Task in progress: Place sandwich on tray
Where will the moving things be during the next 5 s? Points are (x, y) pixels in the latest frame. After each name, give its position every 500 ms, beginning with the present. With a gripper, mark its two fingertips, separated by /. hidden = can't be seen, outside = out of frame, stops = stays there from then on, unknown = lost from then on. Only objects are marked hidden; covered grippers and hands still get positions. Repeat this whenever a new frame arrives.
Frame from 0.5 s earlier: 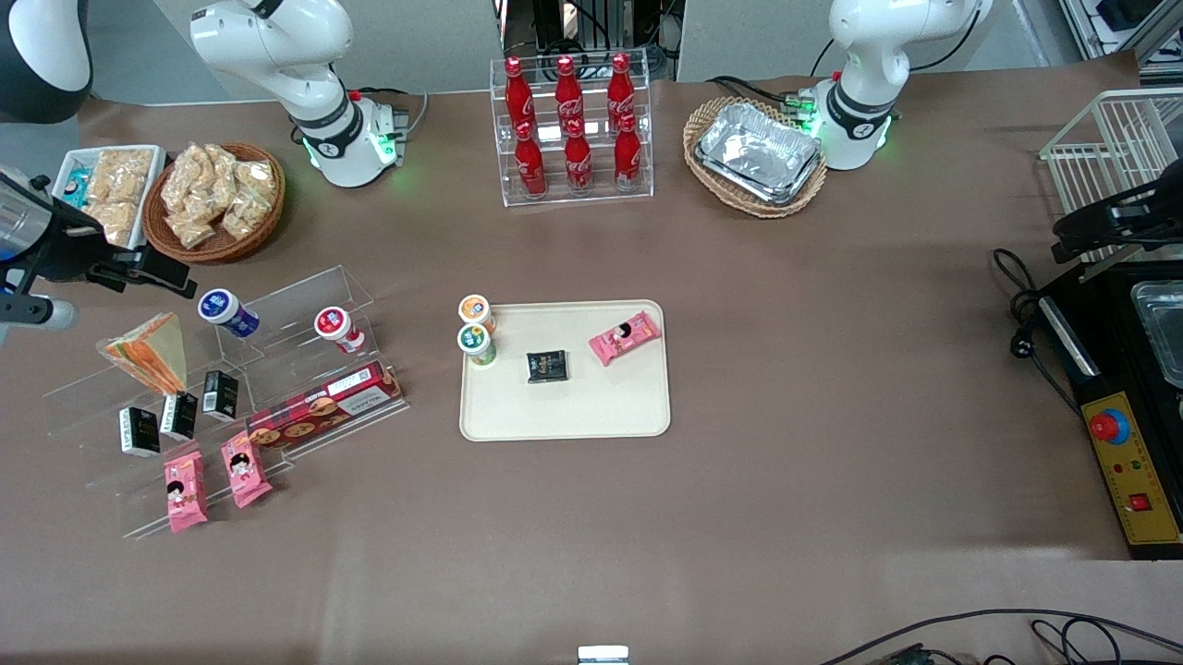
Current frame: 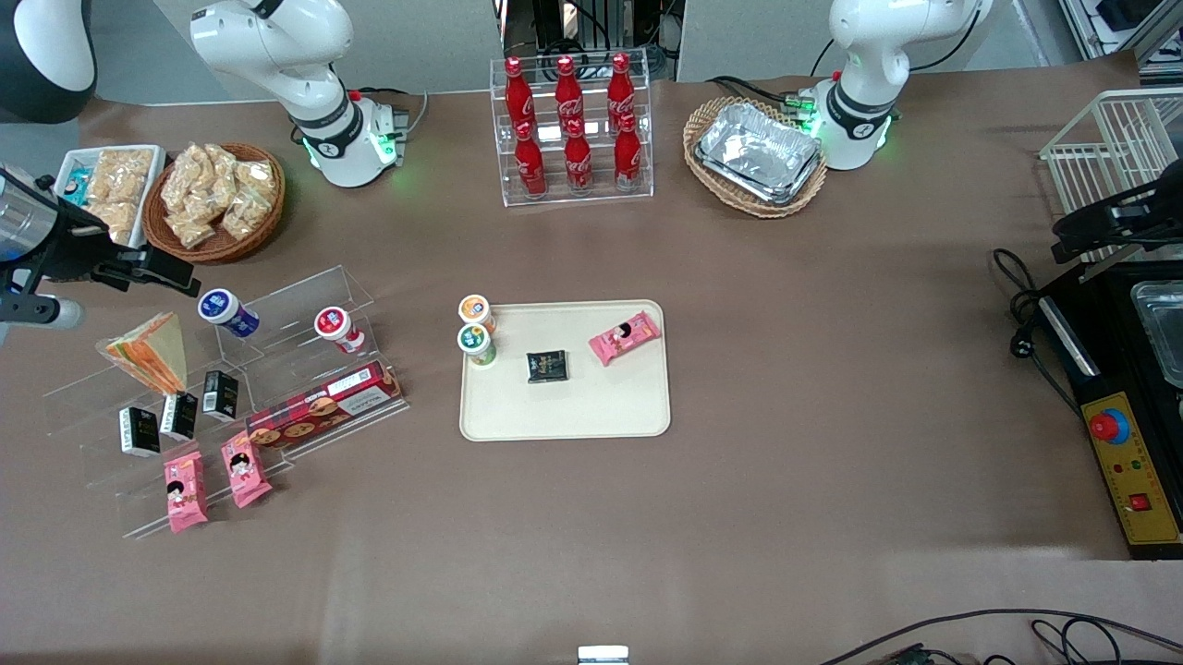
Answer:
triangular wrapped sandwich: (152, 351) (152, 351) (152, 351) (152, 351) (152, 351) (152, 351) (152, 351) (144, 349) (97, 336) (72, 320) (173, 319)
gripper: (136, 285)/(199, 290) (132, 285)/(195, 290) (50, 288)/(114, 282) (56, 317)/(116, 309) (99, 336)/(155, 328) (116, 341)/(171, 332) (122, 348)/(171, 339) (141, 349)/(164, 345) (102, 336)/(118, 333) (49, 309)/(68, 308) (157, 314)/(175, 319)

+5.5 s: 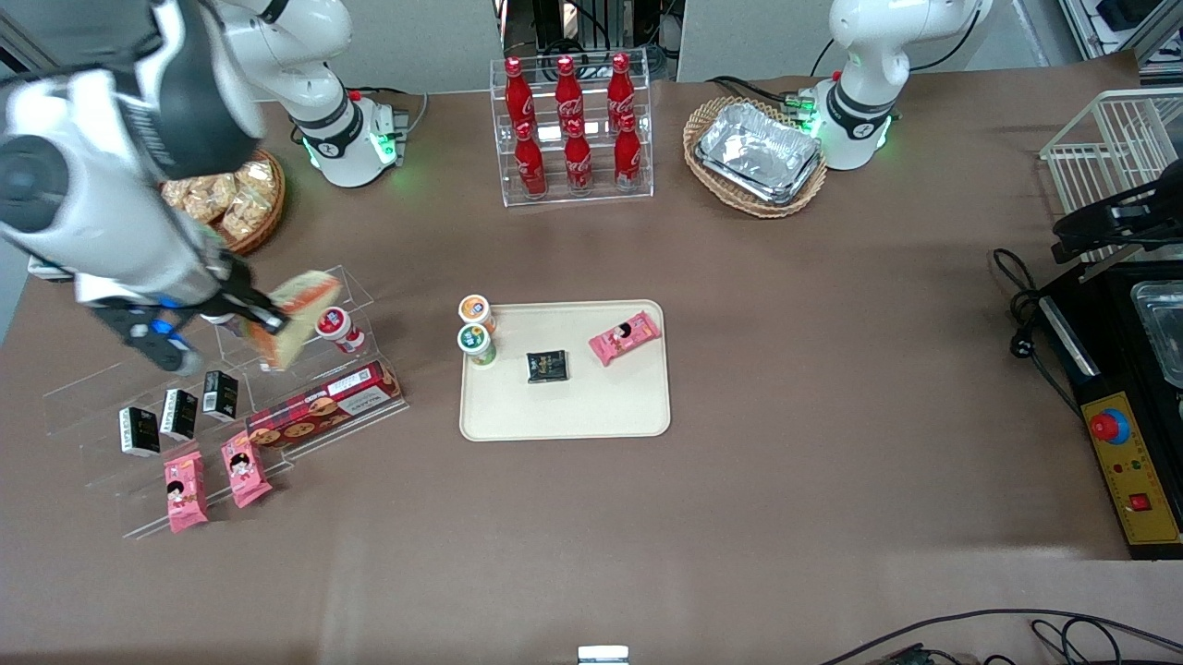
triangular wrapped sandwich: (294, 318) (381, 337) (469, 357) (532, 376) (550, 394) (553, 403) stops
gripper: (271, 312)/(286, 323) (396, 322)/(405, 337) (477, 346)/(479, 362) (523, 365)/(523, 380) (538, 385)/(537, 400) (542, 394)/(541, 408) (542, 395)/(541, 410) (537, 392)/(532, 429) (527, 386)/(519, 436) (472, 342)/(471, 399) (335, 332)/(365, 382)

